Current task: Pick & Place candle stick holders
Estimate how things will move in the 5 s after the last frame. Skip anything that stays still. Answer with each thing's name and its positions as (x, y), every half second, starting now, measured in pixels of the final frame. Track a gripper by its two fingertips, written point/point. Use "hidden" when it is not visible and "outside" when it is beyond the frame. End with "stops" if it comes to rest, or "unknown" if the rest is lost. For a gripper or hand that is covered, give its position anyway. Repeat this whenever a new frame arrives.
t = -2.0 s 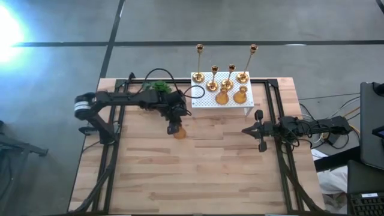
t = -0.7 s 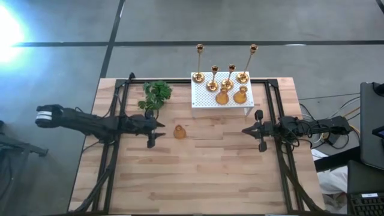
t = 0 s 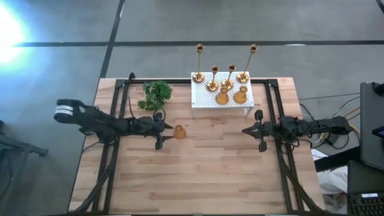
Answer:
amber glass candle holder: (179, 132) (183, 133) (185, 135) (188, 135) (192, 131) (197, 119) (200, 103) (203, 95) stops
robot's left gripper: (174, 128)/(174, 137) (181, 129)/(182, 137) (186, 130)/(187, 138) (190, 131)/(191, 135) (194, 129)/(195, 133) (199, 114)/(200, 118) (201, 95)/(203, 99) (205, 89)/(206, 93) stops

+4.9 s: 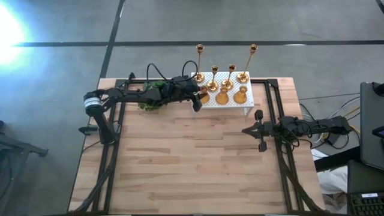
robot's left gripper: (204, 90)/(206, 95) (205, 92)/(207, 97) (204, 89)/(207, 95) (202, 89)/(206, 98) (199, 88)/(203, 98) (189, 88)/(193, 98) (176, 88)/(179, 98) (164, 91)/(164, 104) (156, 109)/(153, 122) (149, 115)/(146, 127) (153, 123)/(150, 135)

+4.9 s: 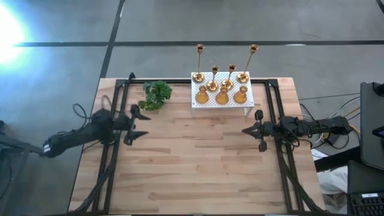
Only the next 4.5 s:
robot's left gripper: (151, 119)/(149, 132) (153, 127)/(151, 140) (152, 124)/(152, 136) (152, 126)/(151, 139) (153, 128)/(153, 135) (154, 131)/(153, 132) stops

